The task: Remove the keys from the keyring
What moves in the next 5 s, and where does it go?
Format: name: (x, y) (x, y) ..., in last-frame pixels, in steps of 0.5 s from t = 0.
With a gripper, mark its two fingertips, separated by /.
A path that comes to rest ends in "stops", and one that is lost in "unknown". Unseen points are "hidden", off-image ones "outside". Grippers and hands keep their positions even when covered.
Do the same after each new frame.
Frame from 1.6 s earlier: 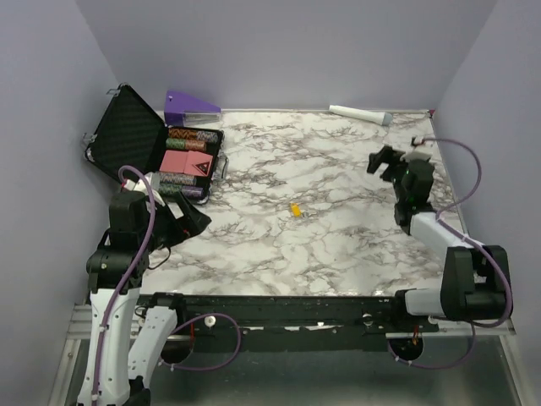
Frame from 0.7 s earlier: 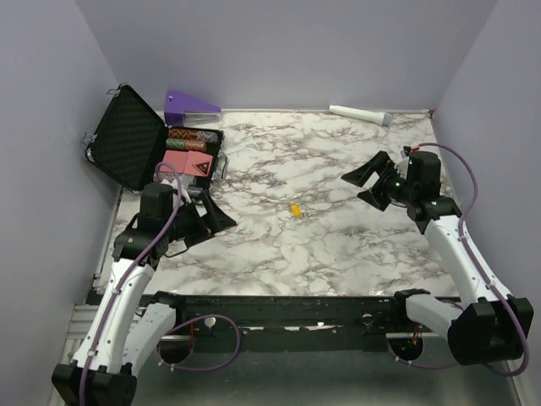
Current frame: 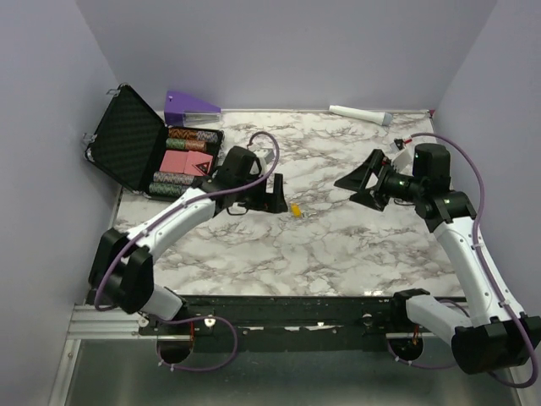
robot's left gripper: (264, 204)/(286, 208) (287, 181)/(305, 185) (290, 198)/(303, 200) (290, 204)/(303, 205) (296, 212)/(308, 211) (301, 211)/(307, 210) (303, 213)/(307, 213) (300, 214)/(305, 214) (300, 214)/(304, 214) (300, 216)/(300, 216) (299, 214)/(299, 214)

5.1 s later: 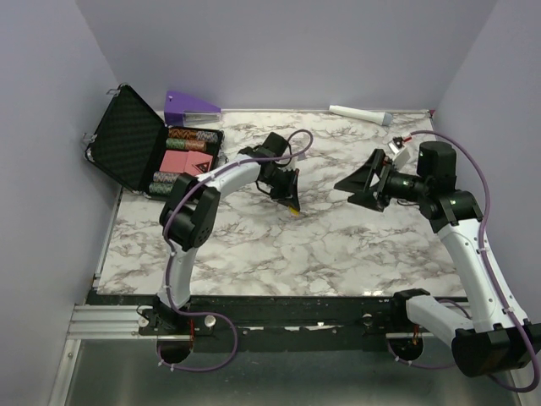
keyring with keys and yellow tag: (294, 211) (299, 196) (303, 181) (315, 167) (325, 152) (332, 139) (337, 131) (338, 126) (335, 123) (332, 121) (331, 119)
robot's left gripper: (299, 209)/(299, 209) (305, 188)/(305, 188) (315, 169)/(315, 169) (324, 153)/(324, 153) (338, 134)/(338, 134) (341, 119)/(341, 119) (345, 107)/(345, 107) (345, 101)/(345, 101) (335, 100)/(335, 100) (334, 98)/(334, 98) (331, 96)/(331, 96)
robot's right gripper: (336, 185)/(349, 198) (339, 160)/(344, 171) (350, 136)/(338, 140) (355, 144)/(327, 143) (360, 145)/(326, 141) (359, 139)/(330, 135) (358, 136)/(335, 132) (350, 128)/(334, 127) (342, 123)/(331, 123) (336, 118)/(330, 119) (335, 118)/(330, 119)

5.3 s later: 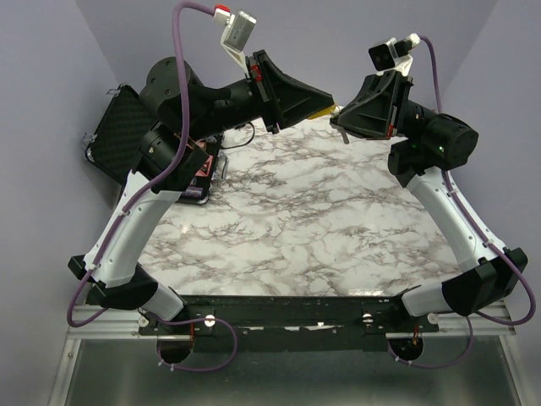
keyring with keys and yellow tag: (330, 118) (330, 118) (330, 125) (311, 147) (261, 211) (254, 225) (253, 225) (254, 226) (256, 232) (271, 249) (286, 265)
robot's left gripper: (330, 94)/(330, 94) (328, 95)/(328, 95) (321, 99)/(324, 104) (260, 126)/(272, 151) (240, 165)/(259, 181) (221, 203)/(231, 215) (239, 212)/(244, 217) (249, 209)/(249, 209) (255, 218)/(255, 218) (272, 239)/(272, 239) (286, 255)/(286, 255)
robot's right gripper: (336, 118)/(330, 119) (333, 118)/(332, 118) (328, 119)/(328, 119) (310, 139)/(310, 139) (258, 205)/(258, 205) (256, 224)/(256, 224) (250, 224)/(250, 224) (248, 223)/(248, 223) (253, 228)/(253, 228) (270, 249)/(270, 249) (286, 262)/(286, 262)

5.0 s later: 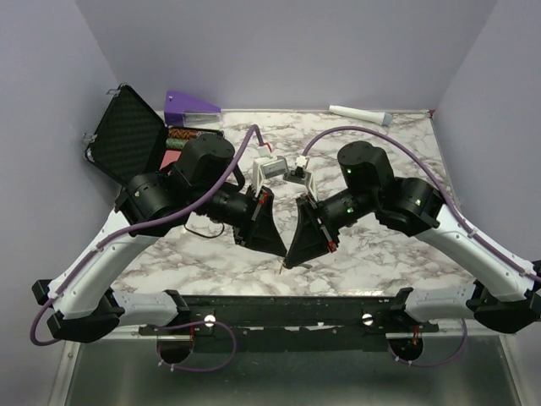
keyring with keys and yellow tag: (287, 266) (279, 250) (260, 230) (253, 217) (245, 214) (243, 217) (249, 218) (257, 218) (258, 222) (259, 224) (260, 219)
robot's left gripper: (287, 254)/(287, 254) (276, 238)/(276, 238) (257, 218)/(257, 218) (247, 207)/(247, 207) (196, 203)/(202, 212) (218, 211)/(220, 217) (254, 201)/(255, 202) (243, 201)/(249, 213) (260, 210)/(260, 211) (262, 210)/(262, 211) (240, 191)/(245, 204)
robot's right gripper: (286, 262)/(286, 262) (278, 246)/(278, 246) (258, 223)/(258, 223) (250, 210)/(250, 210) (243, 208)/(243, 208) (242, 213)/(242, 213) (246, 213)/(246, 213) (254, 212)/(254, 212) (255, 213)/(255, 213) stops

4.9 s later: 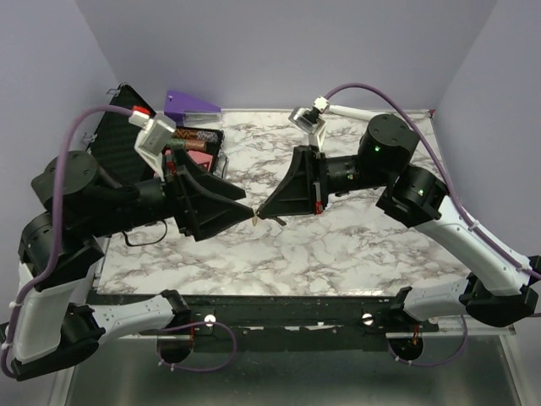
keyring with keys and yellow tag: (261, 218) (258, 222) (258, 221) (258, 220) (260, 218) (256, 209) (248, 183) (241, 169) (249, 176) (241, 208) (230, 214)
robot's left gripper: (246, 193)/(253, 210) (254, 194)/(260, 203) (261, 199)/(262, 201) (255, 197)/(256, 198) (257, 199)/(258, 200) (256, 194)/(256, 194) (242, 162)/(242, 162) (228, 155)/(228, 155) (211, 190)/(225, 196) (242, 225)/(254, 232) (239, 227)/(245, 234)
robot's right gripper: (259, 212)/(259, 212) (258, 213)/(258, 213) (258, 214)/(258, 214) (258, 213)/(258, 213) (258, 212)/(258, 212) (254, 202)/(254, 202) (247, 168)/(247, 168) (237, 157)/(237, 157) (254, 162)/(254, 162) (245, 210)/(245, 210) (224, 210)/(224, 210)

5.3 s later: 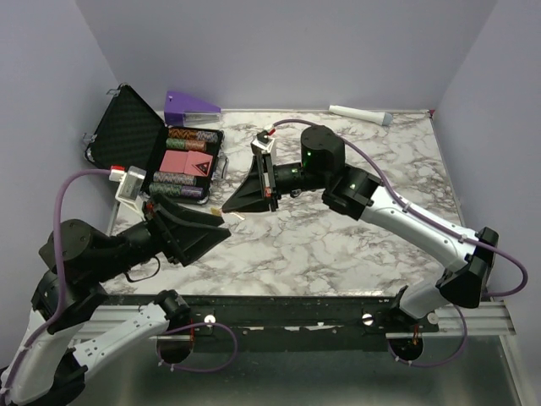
keyring with keys and yellow tag: (222, 212) (228, 215) (235, 212) (239, 213) (242, 216) (246, 218) (240, 215) (241, 215) (242, 215) stops
robot's left gripper: (224, 219)/(230, 229) (220, 215)/(229, 222) (232, 213)/(238, 218) (236, 208)/(243, 209) (244, 189)/(254, 189) (231, 179)/(251, 179) (217, 206)/(230, 208) (233, 216)/(239, 216) (232, 211)/(238, 212) (236, 208)/(239, 208) (241, 210)/(241, 210)
robot's right gripper: (223, 210)/(223, 210) (231, 211)/(231, 211) (234, 213)/(234, 213) (236, 214)/(236, 214) (236, 217)/(236, 217) (244, 218)/(244, 218) (239, 218)/(239, 218) (238, 216)/(238, 216) (239, 217)/(239, 217) stops

